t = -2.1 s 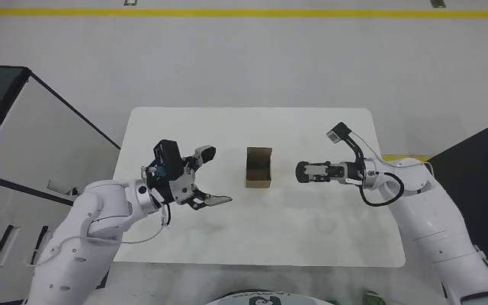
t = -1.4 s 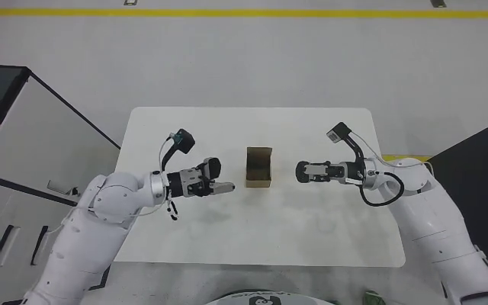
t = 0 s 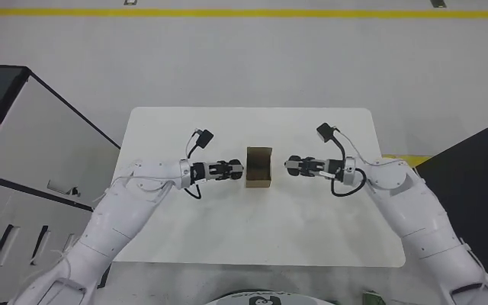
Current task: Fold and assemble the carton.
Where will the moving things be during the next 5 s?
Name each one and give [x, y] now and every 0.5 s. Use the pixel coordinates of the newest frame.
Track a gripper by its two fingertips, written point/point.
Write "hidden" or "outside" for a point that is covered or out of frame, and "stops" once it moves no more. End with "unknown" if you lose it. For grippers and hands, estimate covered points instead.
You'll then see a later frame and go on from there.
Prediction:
robot's left gripper: [244, 169]/[244, 169] [244, 169]/[245, 169] [248, 162]/[248, 162] [251, 166]/[251, 166] [252, 167]/[252, 167] stops
robot's right gripper: [284, 165]/[284, 165] [281, 165]/[281, 165] [273, 163]/[273, 163] [267, 164]/[267, 164] [263, 164]/[263, 165] stops

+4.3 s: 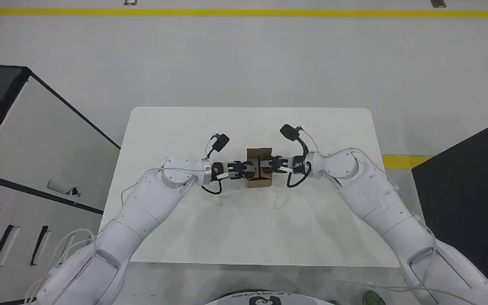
robot's left gripper: [256, 169]/[256, 169] [255, 170]/[255, 170] [255, 169]/[255, 169] [256, 166]/[256, 166] [256, 167]/[256, 167] [256, 167]/[256, 167] [257, 167]/[257, 167] [256, 165]/[256, 165] [245, 170]/[259, 164] [241, 178]/[252, 171] [242, 188]/[255, 183]
robot's right gripper: [260, 165]/[261, 165] [260, 166]/[261, 166] [260, 165]/[260, 165] [260, 165]/[261, 165] [261, 165]/[261, 165] [261, 165]/[261, 165] [262, 166]/[262, 166] [262, 164]/[262, 164] [267, 161]/[276, 166] [289, 145]/[290, 155] [290, 132]/[290, 143]

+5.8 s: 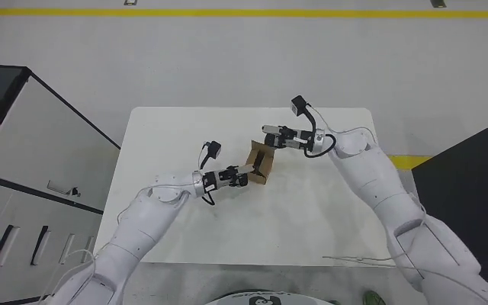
small brown cardboard carton: [260, 162] [258, 171] [255, 172] [254, 172] [259, 172] stops
robot's left gripper: [246, 177]/[253, 167] [244, 171]/[251, 161] [239, 169]/[244, 159] [237, 172]/[243, 161] [245, 174]/[253, 164] [244, 170]/[250, 160] [245, 165]/[245, 165] [238, 167]/[238, 167] [244, 171]/[244, 171] stops
robot's right gripper: [262, 128]/[266, 142] [262, 139]/[265, 153] [264, 140]/[267, 154] [262, 143]/[266, 156] [265, 143]/[269, 156] [268, 142]/[271, 156] [268, 142]/[271, 156] [268, 142]/[271, 156] [268, 142]/[271, 156] [271, 144]/[284, 152] [270, 150]/[289, 152]

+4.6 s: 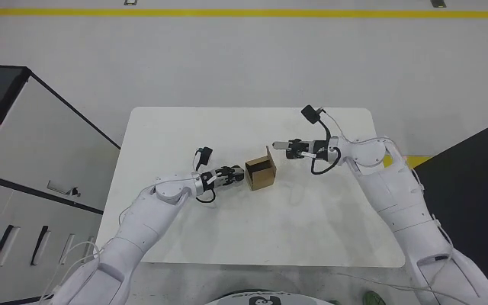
robot's right gripper: [272, 145]/[288, 151] [271, 152]/[291, 154] [279, 149]/[293, 153] [276, 156]/[287, 155] [267, 158]/[276, 155] [267, 163]/[270, 161] [261, 165]/[267, 161] [258, 167]/[262, 164] [256, 169]/[260, 165] stops

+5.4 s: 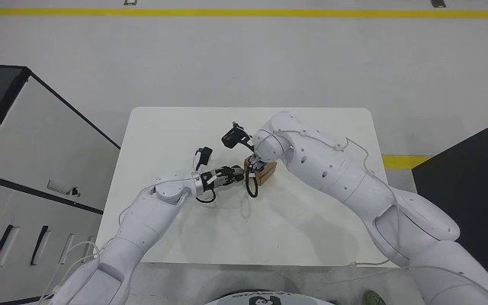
robot's right gripper: [254, 167]/[254, 167] [254, 168]/[256, 165] [255, 168]/[256, 167] [255, 168]/[255, 167] [252, 162]/[252, 162] [253, 165]/[253, 165] [252, 165]/[253, 165] [252, 166]/[252, 166] [251, 165]/[252, 164] [245, 159]/[262, 153] [303, 145]/[302, 152]

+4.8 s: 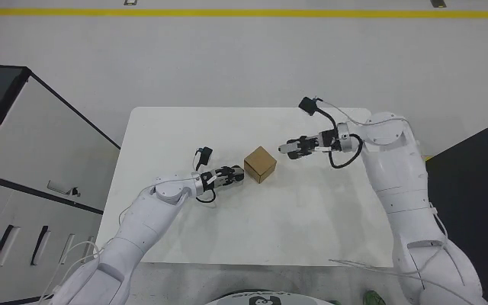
robot's left gripper: [244, 171]/[244, 171] [244, 171]/[244, 171] [238, 175]/[245, 162] [236, 177]/[245, 168] [233, 163]/[246, 179] [231, 157]/[248, 176] [234, 156]/[256, 188] [235, 156]/[259, 187] [239, 155]/[264, 185] [240, 154]/[267, 183] [242, 153]/[269, 181]
robot's right gripper: [278, 151]/[288, 152] [323, 145]/[312, 154] stops

